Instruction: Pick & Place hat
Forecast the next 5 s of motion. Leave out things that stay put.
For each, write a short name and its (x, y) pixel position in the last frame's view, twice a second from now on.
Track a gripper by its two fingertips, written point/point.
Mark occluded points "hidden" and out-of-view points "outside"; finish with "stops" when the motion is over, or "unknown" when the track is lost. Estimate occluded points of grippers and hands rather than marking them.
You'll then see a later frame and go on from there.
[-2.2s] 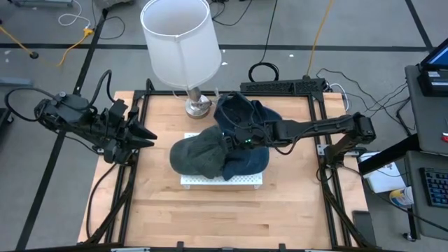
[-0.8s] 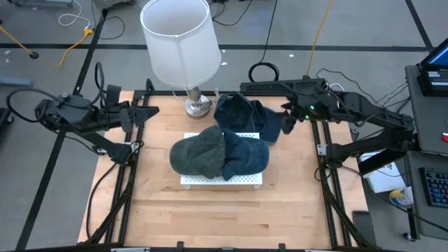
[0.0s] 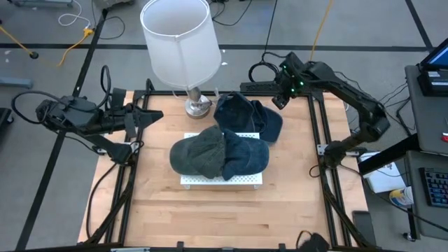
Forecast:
blue denim cap: (259, 121) (259, 121) (259, 121) (263, 113) (267, 104) (269, 94) (262, 97) (250, 109) (238, 121) (229, 129) (230, 129)
robot's left gripper: (163, 113)/(164, 115) (163, 113)/(164, 115) (163, 114)/(164, 116) (163, 114)/(164, 116) (163, 112)/(164, 114) (163, 111)/(164, 114) (164, 117)/(165, 119) (164, 118)/(165, 121) (169, 124)/(168, 132) (184, 133)/(185, 142) (180, 131)/(187, 147)
robot's right gripper: (277, 101)/(281, 96) (278, 111)/(280, 106) (275, 120)/(276, 116) (280, 125)/(280, 125) (288, 109)/(288, 109) (300, 99)/(300, 99) (293, 99)/(293, 99) (279, 102)/(279, 101) (269, 113)/(269, 113) (260, 119)/(260, 119) (260, 119)/(260, 119)

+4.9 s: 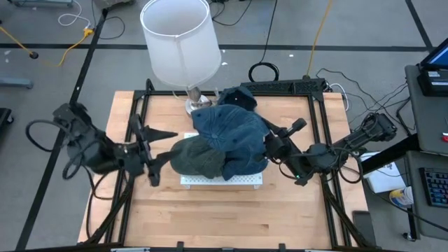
blue denim cap: (230, 129) (229, 130) (230, 131) (232, 132) (232, 134) (228, 140) (227, 147) (214, 153) (207, 175) (195, 169) (194, 161)
robot's left gripper: (179, 134)/(184, 150) (189, 136)/(195, 146) (205, 136)/(208, 143) (208, 141)/(210, 147) (210, 140)/(211, 146) (212, 139)/(213, 144) (210, 137)/(210, 137) (206, 132)/(207, 133) (191, 151)/(191, 151) (173, 147)/(173, 147) (185, 137)/(185, 137)
robot's right gripper: (262, 118)/(262, 118) (260, 119)/(260, 119) (258, 120)/(258, 120) (262, 121)/(262, 121) (262, 124)/(262, 124) (256, 129)/(257, 129) (255, 134)/(257, 132) (249, 179)/(253, 165) (243, 177)/(243, 174) (233, 171)/(230, 170) (235, 160)/(230, 163)

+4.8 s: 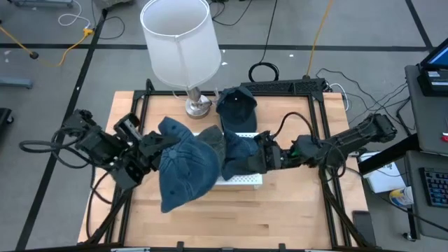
blue denim cap: (188, 165) (203, 155) (220, 155) (228, 156) (245, 151) (252, 149) (248, 151) stops
robot's left gripper: (179, 141)/(179, 141) (197, 133)/(197, 133) (209, 130)/(209, 130) (208, 126)/(211, 131) (190, 124)/(197, 139) (192, 129)/(198, 144) (193, 130)/(198, 145) (193, 131)/(199, 145) (194, 133)/(199, 147) stops
robot's right gripper: (235, 162)/(230, 164) (238, 157)/(231, 160) (247, 156)/(240, 157) (245, 160)/(245, 160) (267, 150)/(267, 150) (268, 152)/(268, 152) (260, 145)/(260, 145) (256, 146)/(255, 149) (259, 147)/(259, 152) (263, 143)/(264, 148) (274, 146)/(274, 150)

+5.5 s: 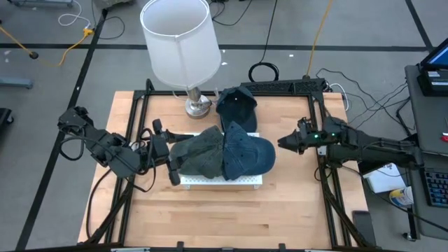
dark teal cap: (237, 111) (237, 111) (237, 111) (237, 111) (237, 111) (237, 111) (237, 111) (237, 111) (237, 111) (241, 111) (246, 111)
robot's left gripper: (194, 136)/(199, 150) (194, 137)/(199, 150) (194, 137)/(199, 151) (193, 134)/(199, 148) (194, 126)/(201, 139) (195, 122)/(202, 134) (195, 122)/(202, 135) (197, 126)/(203, 138) stops
robot's right gripper: (278, 141)/(278, 144) (273, 144)/(275, 148) (274, 144)/(276, 147) (277, 121)/(278, 120) (277, 100)/(278, 96) (263, 99)/(266, 97) (256, 104)/(260, 102) (255, 112)/(260, 111) (253, 120)/(257, 118) (256, 114)/(256, 114) (262, 108)/(262, 108)

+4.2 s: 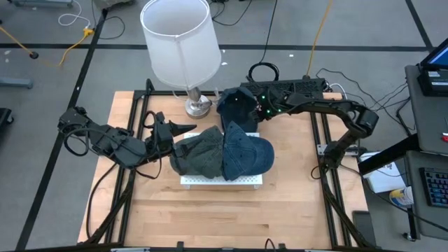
dark teal cap: (237, 111) (243, 111) (251, 112) (270, 115) (276, 121) (276, 121) (276, 121) (276, 121) (274, 122) (271, 124) (273, 111)
robot's right gripper: (253, 117)/(256, 116) (256, 112)/(257, 112) (270, 106)/(270, 106) (286, 104)/(286, 104) (294, 114)/(294, 114) (294, 117)/(301, 112) (288, 118)/(297, 114) (287, 119)/(296, 116) (286, 124)/(293, 123) (288, 126)/(289, 125) (293, 115)/(293, 115)

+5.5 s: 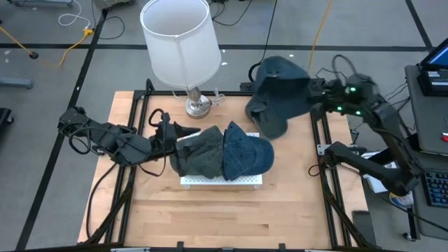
dark teal cap: (283, 87) (310, 61) (321, 56) (301, 67) (267, 79) (234, 90) (215, 113) (213, 125) (211, 129) stops
robot's left gripper: (201, 129)/(205, 142) (204, 127)/(209, 136) (206, 126)/(211, 135) (206, 125)/(211, 133) (207, 125)/(211, 133) (199, 127)/(200, 132) (177, 144)/(173, 146) (172, 134)/(169, 131) (188, 127)/(186, 123) (186, 122)/(182, 118) (185, 123)/(184, 122)
robot's right gripper: (307, 98)/(307, 98) (336, 77)/(336, 77) (351, 54)/(351, 54) (325, 42)/(325, 42) (282, 43)/(282, 42) (265, 70)/(265, 70) (250, 102)/(250, 102) (245, 112)/(245, 112) (238, 122)/(238, 122) stops

